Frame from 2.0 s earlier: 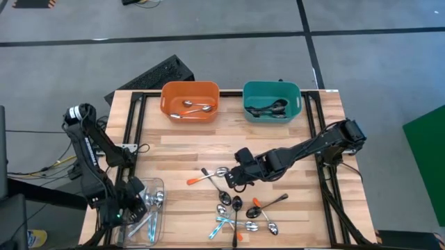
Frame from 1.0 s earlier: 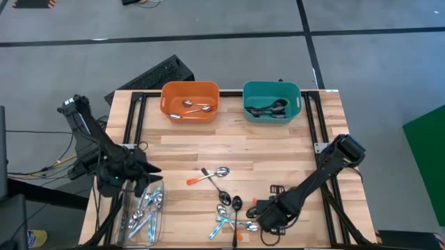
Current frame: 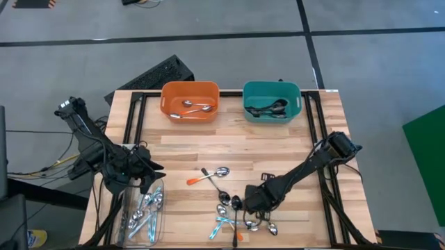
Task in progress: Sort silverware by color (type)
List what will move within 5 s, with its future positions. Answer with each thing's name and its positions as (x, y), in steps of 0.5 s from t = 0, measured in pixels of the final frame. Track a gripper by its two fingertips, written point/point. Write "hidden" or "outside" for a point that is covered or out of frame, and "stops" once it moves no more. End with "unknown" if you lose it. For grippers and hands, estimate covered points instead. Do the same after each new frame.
black spoon: (259, 198) (258, 197) (257, 196) (257, 196) (256, 200) (257, 181) (259, 157) (261, 136) (266, 123) (271, 111) (271, 108)
robot's left gripper: (164, 168)/(166, 174) (170, 161)/(172, 166) (171, 156)/(174, 161) (172, 150)/(176, 155) (172, 152)/(176, 157) (172, 152)/(176, 157) (172, 152)/(176, 157) (176, 157)/(180, 162) (181, 162)/(185, 166) (195, 156)/(197, 162) (206, 164)/(207, 171)
robot's right gripper: (263, 199)/(263, 199) (261, 145)/(261, 145) (260, 144)/(260, 141) (263, 189)/(261, 180) (261, 200)/(259, 192) (263, 194)/(262, 192) (261, 183)/(261, 182) (265, 132)/(265, 132) (276, 107)/(277, 105) (269, 109)/(275, 103) (261, 132)/(265, 128)

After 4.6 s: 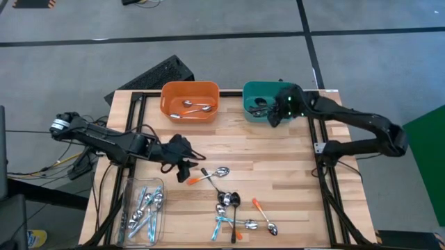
orange-handled spoon: (209, 176) (209, 176) (209, 176) (209, 174) (209, 167) (203, 142) (198, 136) (198, 126) (203, 106) (199, 95) (197, 98)
robot's left gripper: (197, 157)/(198, 164) (211, 165)/(212, 172) (214, 173)/(214, 179) (215, 171)/(215, 173) (214, 166)/(214, 166) (207, 142)/(207, 142) (203, 133)/(203, 133) (201, 126)/(201, 126) (196, 116)/(197, 117) (174, 104)/(176, 107) (168, 108)/(171, 110)
robot's right gripper: (267, 113)/(273, 108) (259, 138)/(263, 134) (264, 160)/(269, 157) (252, 169)/(256, 166) (236, 160)/(240, 158) (221, 134)/(225, 132) (204, 123)/(206, 118) (199, 121)/(200, 119) (203, 103)/(203, 102) (203, 82)/(203, 82) (195, 88)/(196, 88)

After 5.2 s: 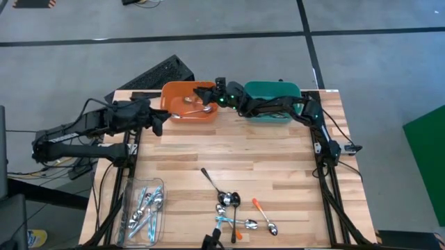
orange-handled spoon: (266, 217) (266, 217) (266, 217) (266, 217) (266, 217) (266, 217) (266, 217) (266, 217) (262, 211) (252, 195) (228, 187)
robot's left gripper: (168, 112)/(171, 114) (168, 117)/(171, 119) (175, 133)/(177, 137) (186, 135)/(188, 138) (198, 137)/(199, 141) (198, 139)/(200, 143) (193, 153)/(194, 158) (193, 152)/(194, 156) (193, 152)/(194, 153) (198, 159)/(198, 161) (201, 161)/(199, 169)
robot's right gripper: (193, 88)/(197, 87) (192, 88)/(197, 87) (194, 111)/(199, 107) (220, 132)/(225, 128) (246, 156)/(251, 151) (257, 179)/(260, 176) (256, 205)/(259, 203) (264, 220)/(271, 216) (266, 217)/(268, 216) (251, 198)/(251, 198) (222, 187)/(222, 187)

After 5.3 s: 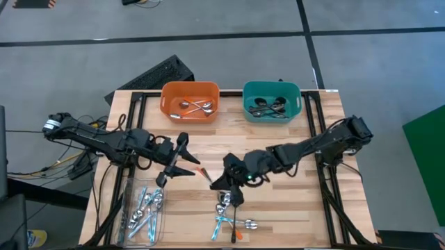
orange-handled spoon: (212, 183) (207, 177) (207, 177) (207, 177) (207, 177) (208, 172) (209, 145) (199, 109) (190, 107) (187, 111) (188, 112)
robot's left gripper: (200, 163)/(196, 173) (199, 162)/(196, 168) (200, 164)/(199, 166) (200, 167)/(200, 167) (198, 169)/(198, 169) (200, 164)/(200, 164) (204, 130)/(204, 130) (190, 92)/(190, 92) (183, 91)/(183, 91) (180, 100)/(184, 101) (176, 113)/(179, 116)
robot's right gripper: (211, 188)/(211, 187) (208, 182)/(208, 182) (209, 181)/(209, 181) (209, 180)/(209, 180) (209, 179)/(209, 179) (209, 179)/(209, 178) (224, 147)/(227, 143) (244, 122)/(248, 119) (243, 127)/(247, 124) (237, 128)/(242, 125) (235, 156)/(239, 152)

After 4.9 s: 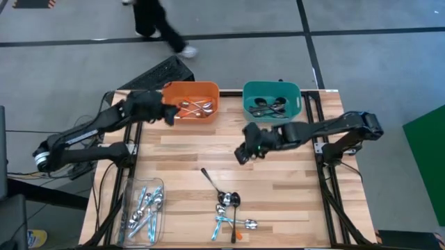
black spoon: (234, 216) (234, 216) (234, 216) (234, 216) (234, 217) (238, 212) (248, 187) (259, 129) (260, 104) stops
robot's left gripper: (177, 107)/(180, 109) (181, 141)/(182, 146) (183, 152)/(184, 157) (183, 154)/(184, 159) (184, 149)/(184, 154) (183, 149)/(184, 154) (184, 144)/(185, 149) (184, 135)/(186, 139) (183, 136)/(185, 139) (183, 135)/(185, 139) (183, 142)/(186, 146)
robot's right gripper: (237, 148)/(241, 145) (239, 191)/(243, 188) (233, 213)/(239, 211) (231, 211)/(238, 208) (232, 214)/(238, 211) (232, 214)/(237, 212) (242, 187)/(242, 187) (263, 116)/(263, 116) (262, 97)/(263, 95) (255, 107)/(260, 102) (241, 152)/(245, 146)

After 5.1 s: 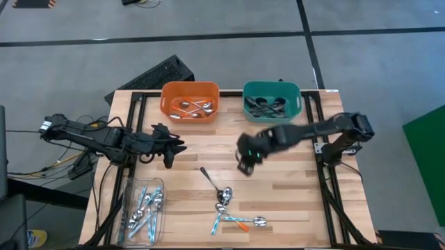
blue-handled spoon: (245, 220) (245, 220) (247, 220) (250, 219) (250, 212) (246, 192) (229, 159) (219, 146) stops
robot's left gripper: (184, 143)/(186, 147) (189, 146)/(190, 151) (189, 152)/(189, 157) (188, 152)/(189, 157) (188, 150)/(189, 155) (188, 147)/(189, 153) (198, 145)/(199, 152) (206, 139)/(206, 148) (213, 136)/(213, 142) (216, 135)/(215, 139) (215, 133)/(215, 133)
robot's right gripper: (242, 159)/(245, 153) (249, 209)/(251, 201) (247, 223)/(249, 215) (247, 224)/(247, 215) (251, 224)/(251, 217) (247, 199)/(247, 197) (227, 164)/(227, 163) (217, 149)/(217, 148) stops

